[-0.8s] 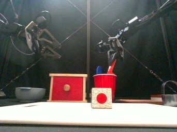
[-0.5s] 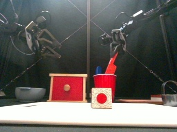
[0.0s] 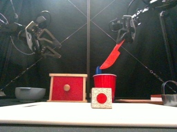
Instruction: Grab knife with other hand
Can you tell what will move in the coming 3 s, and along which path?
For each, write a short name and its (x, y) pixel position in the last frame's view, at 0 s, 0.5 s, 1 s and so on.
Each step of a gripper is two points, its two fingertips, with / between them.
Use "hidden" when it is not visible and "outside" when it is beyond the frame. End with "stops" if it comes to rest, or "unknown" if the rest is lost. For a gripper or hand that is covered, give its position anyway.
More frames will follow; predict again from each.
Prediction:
red plastic knife: (113, 55) (110, 48) (104, 45) (99, 47) (99, 48) (99, 49) (100, 50)
left gripper: (61, 47)/(61, 57) (64, 45)/(64, 55) (73, 45)/(72, 56) (84, 47)/(83, 59) (86, 50)/(85, 58) (85, 52)/(84, 56) (85, 53)/(84, 55)
right gripper: (117, 44)/(120, 43) (120, 36)/(122, 37) (116, 34)/(118, 35) (112, 34)/(114, 36) (113, 37)/(115, 38) (115, 40)/(117, 41) (117, 42)/(119, 43)

